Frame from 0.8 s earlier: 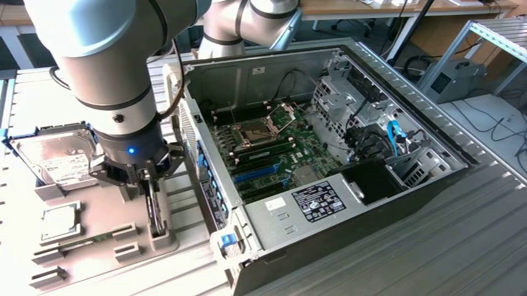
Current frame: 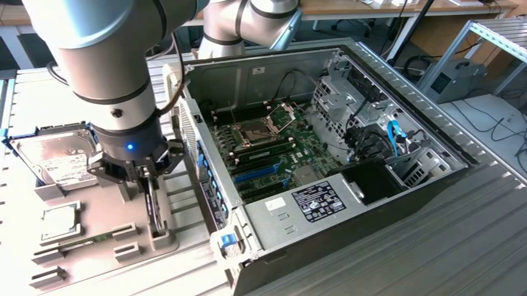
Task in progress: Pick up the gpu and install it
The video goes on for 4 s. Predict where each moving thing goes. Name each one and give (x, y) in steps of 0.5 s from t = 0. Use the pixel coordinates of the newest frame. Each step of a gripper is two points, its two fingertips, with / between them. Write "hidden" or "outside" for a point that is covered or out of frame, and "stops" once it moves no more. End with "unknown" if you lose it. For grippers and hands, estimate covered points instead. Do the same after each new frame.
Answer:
slim graphics card: (152, 197) (152, 196) (151, 194) (151, 193) (150, 191) (150, 189) (149, 187) stops
gripper: (157, 185)/(146, 187) (156, 184)/(146, 186) (156, 182)/(145, 184) (155, 180)/(145, 183) (155, 179)/(144, 181) (154, 177)/(144, 180) (154, 175)/(143, 177) stops

